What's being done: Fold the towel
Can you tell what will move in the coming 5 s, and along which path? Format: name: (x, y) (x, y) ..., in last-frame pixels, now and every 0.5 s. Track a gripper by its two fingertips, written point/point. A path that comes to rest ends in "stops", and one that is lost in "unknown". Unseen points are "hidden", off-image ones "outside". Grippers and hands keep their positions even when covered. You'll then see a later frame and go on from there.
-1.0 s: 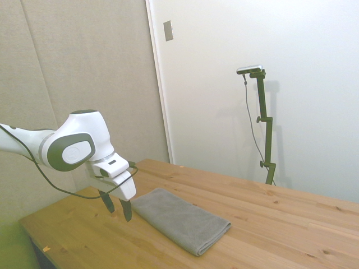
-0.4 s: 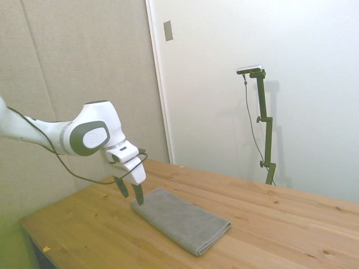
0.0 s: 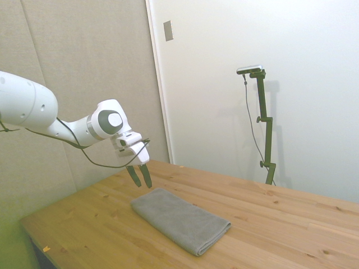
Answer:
gray towel: (181, 220) (181, 220) (181, 220) (181, 220) (181, 220) (180, 218) (178, 217) (177, 215) (178, 211) (187, 215) (197, 221)
gripper: (150, 186)/(140, 185) (146, 183)/(140, 188) (145, 192)/(140, 196) (152, 194)/(147, 198) (152, 194)/(147, 198) (151, 196)/(149, 198) (150, 196)/(150, 196) (149, 184)/(149, 184) (157, 177)/(157, 177) (179, 185)/(179, 185) (188, 195)/(188, 195)

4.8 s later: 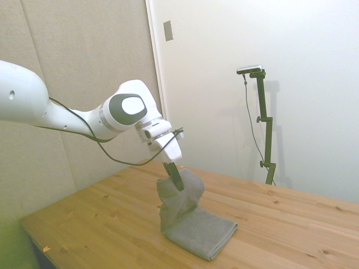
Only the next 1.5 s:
gray towel: (192, 217) (205, 225) (207, 227) (208, 235)
gripper: (180, 186)/(180, 186) (200, 203)/(200, 203) (207, 203)/(205, 202) (203, 200)/(197, 196)

